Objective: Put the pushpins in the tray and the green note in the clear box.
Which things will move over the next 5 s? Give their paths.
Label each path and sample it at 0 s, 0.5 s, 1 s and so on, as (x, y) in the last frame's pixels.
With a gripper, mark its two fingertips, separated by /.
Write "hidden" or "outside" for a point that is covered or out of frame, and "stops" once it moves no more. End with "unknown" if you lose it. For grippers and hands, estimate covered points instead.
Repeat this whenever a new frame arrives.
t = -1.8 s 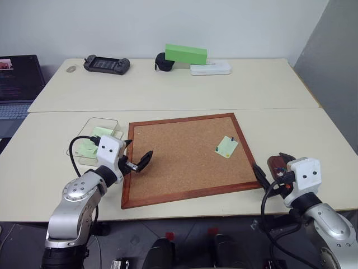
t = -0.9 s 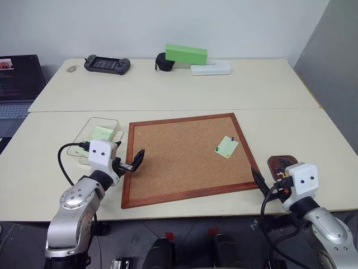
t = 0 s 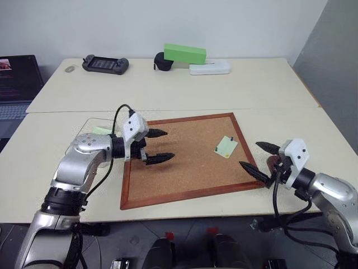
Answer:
blue pushpin: (232, 139) (232, 139) (232, 139) (232, 139) (232, 139) (231, 137) (230, 135) (230, 133) (232, 136) (268, 141) (286, 156)
left gripper: (167, 133)/(175, 155) (184, 138)/(187, 151) (185, 150)/(186, 155) (186, 158)/(186, 160) (187, 161)/(187, 163) stops
right gripper: (239, 162)/(256, 143) (240, 153)/(257, 137) (232, 149)/(249, 134) (224, 146)/(240, 133) (222, 142)/(235, 134) (225, 138)/(233, 133) (226, 135)/(231, 132) (229, 133)/(231, 132) (230, 136)/(232, 133) (267, 141)/(268, 140) (285, 157)/(286, 155)

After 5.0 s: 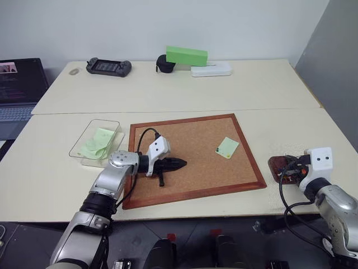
blue pushpin: (286, 156) hidden hidden hidden hidden hidden hidden hidden (283, 168) (283, 168) hidden
yellow pushpin: (228, 155) (228, 155) (228, 155) (228, 155) (227, 155) (226, 154) (226, 151) (228, 150) (258, 148) (283, 155) (283, 158)
right gripper: (285, 157)/(286, 155) (269, 155)/(276, 150) (243, 152)/(253, 142) (229, 157)/(237, 148) (221, 159)/(227, 152) (223, 155)/(225, 152) (224, 152)/(225, 149) (226, 150)/(228, 148) (256, 148)/(259, 146) (279, 155)/(285, 153) (278, 160)/(293, 157)

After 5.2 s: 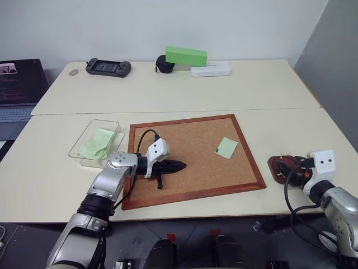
green note: (226, 147) (226, 147) (226, 147) (226, 147) (225, 146) (226, 147) (227, 143) (229, 134) (224, 117) (219, 112) (212, 110)
yellow pushpin: (281, 156) (267, 151) hidden (261, 147) (261, 147) hidden hidden hidden hidden hidden hidden
green pushpin: (216, 149) (216, 149) (216, 149) (216, 149) (215, 148) (216, 141) (218, 134) (223, 122) (222, 102) (216, 96) (213, 97)
left gripper: (186, 164)/(186, 166) (186, 165)/(186, 166) (185, 166)/(185, 168) (185, 167)/(185, 168) (185, 167)/(185, 169) (187, 164)/(187, 166) (190, 146)/(194, 150) (195, 133)/(202, 147) (204, 122)/(216, 137) (208, 113)/(221, 125) (208, 110)/(216, 114)
right gripper: (276, 160)/(295, 156) (248, 154)/(262, 142) (216, 152)/(228, 141) (214, 151)/(221, 144) (214, 149)/(216, 145) (215, 142)/(216, 139) (217, 134)/(218, 132) (221, 122)/(223, 120) (220, 101)/(222, 99) (215, 95)/(216, 94) (211, 96)/(213, 95)

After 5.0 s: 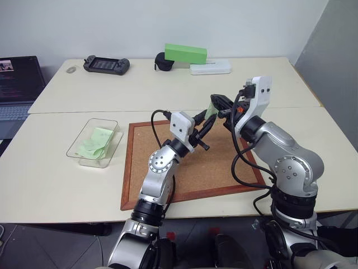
green note: (212, 110) (209, 110) (208, 117) (222, 141) (231, 158) (231, 160) (230, 159) (190, 112) (117, 102) (101, 113) (101, 119)
green pushpin: (213, 97) (213, 97) (235, 111) (277, 144) (289, 160) (280, 161) (278, 157) hidden hidden hidden hidden
left gripper: (208, 110)/(216, 114) (207, 108)/(210, 109) (207, 116)/(209, 117) (222, 140)/(223, 141) (232, 156)/(233, 158) (232, 159)/(233, 160) (232, 157)/(232, 159) (189, 110)/(190, 112) (115, 101)/(118, 102) (102, 114)/(104, 114) (101, 119)/(104, 119)
right gripper: (211, 96)/(213, 95) (212, 96)/(213, 94) (234, 110)/(235, 109) (276, 144)/(277, 142) (287, 161)/(289, 159) (279, 161)/(280, 160) (276, 160)/(277, 155) (241, 133)/(256, 118) (206, 141)/(216, 121) (201, 148)/(210, 128) (201, 151)/(209, 131)

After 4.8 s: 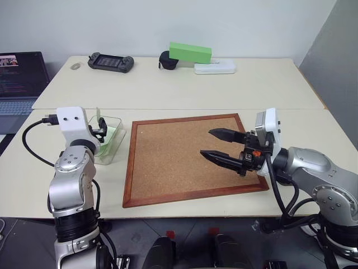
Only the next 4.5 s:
green note: (98, 118) (104, 120) (109, 120) (104, 123) (107, 124) (106, 117) (91, 107) (94, 118) (104, 133) (103, 137)
left gripper: (99, 118)/(102, 118) (104, 120)/(107, 120) (110, 120)/(112, 120) (105, 122)/(108, 121) (108, 123)/(111, 122) (105, 115)/(107, 114) (91, 106)/(93, 105) (91, 118)/(101, 117) (85, 132)/(115, 129) (70, 123)/(114, 119)
right gripper: (200, 151)/(209, 131) (201, 150)/(210, 130) (201, 148)/(211, 129) (202, 146)/(212, 127) (202, 145)/(213, 126) (203, 143)/(213, 125) stops

